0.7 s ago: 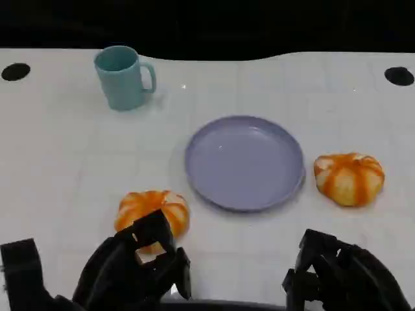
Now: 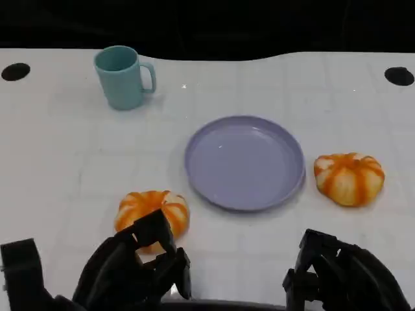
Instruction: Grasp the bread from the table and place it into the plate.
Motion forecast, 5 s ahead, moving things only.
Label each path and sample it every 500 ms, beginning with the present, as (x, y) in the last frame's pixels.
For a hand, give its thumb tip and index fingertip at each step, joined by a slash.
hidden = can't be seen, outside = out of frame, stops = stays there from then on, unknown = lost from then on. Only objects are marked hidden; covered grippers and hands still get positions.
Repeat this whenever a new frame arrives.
orange striped bread bun: (152, 221) (152, 221) (152, 221) (152, 221) (152, 221) (152, 221) (153, 220) (154, 213) (154, 204) (149, 202) (151, 176)
left robot hand: (187, 262)/(187, 297) (188, 256)/(186, 255) (188, 250)/(186, 213) (174, 255)/(181, 198) (160, 261)/(176, 183) (160, 258)/(174, 185) (162, 250)/(173, 195) (165, 240)/(173, 194) (168, 228)/(174, 191) (161, 229)/(164, 190) (161, 208)/(165, 168)
right robot hand: (285, 284)/(292, 310) (284, 283)/(291, 310) (283, 283)/(290, 310) (280, 283)/(288, 310) (278, 284)/(286, 310) (278, 283)/(285, 310) (276, 283)/(284, 310) (277, 284)/(284, 310) (277, 285)/(285, 310) (276, 286)/(285, 310) (270, 288)/(278, 310)

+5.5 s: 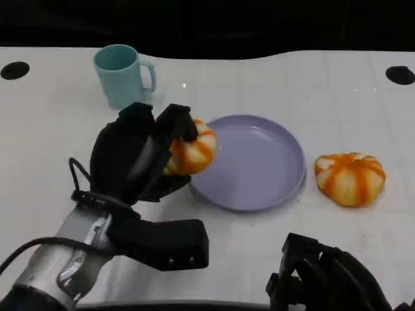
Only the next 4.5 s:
orange striped bread bun: (182, 146) (223, 149) (239, 160) (231, 172) (232, 176) stops
left robot hand: (189, 178)/(194, 137) (225, 179)/(236, 139) (240, 189)/(258, 142) (237, 191)/(259, 128) (238, 187)/(254, 126) (227, 208)/(233, 172) (205, 245)/(201, 259) (196, 273)/(192, 300) (196, 277)/(191, 306) (195, 275)/(191, 305)
right robot hand: (268, 288)/(276, 310) (268, 293)/(277, 310) (268, 296)/(277, 310) (267, 296)/(276, 310) (267, 295)/(276, 310) (269, 294)/(278, 310) (270, 296)/(279, 310) (275, 297)/(283, 310) (284, 294)/(292, 310) (286, 292)/(295, 310)

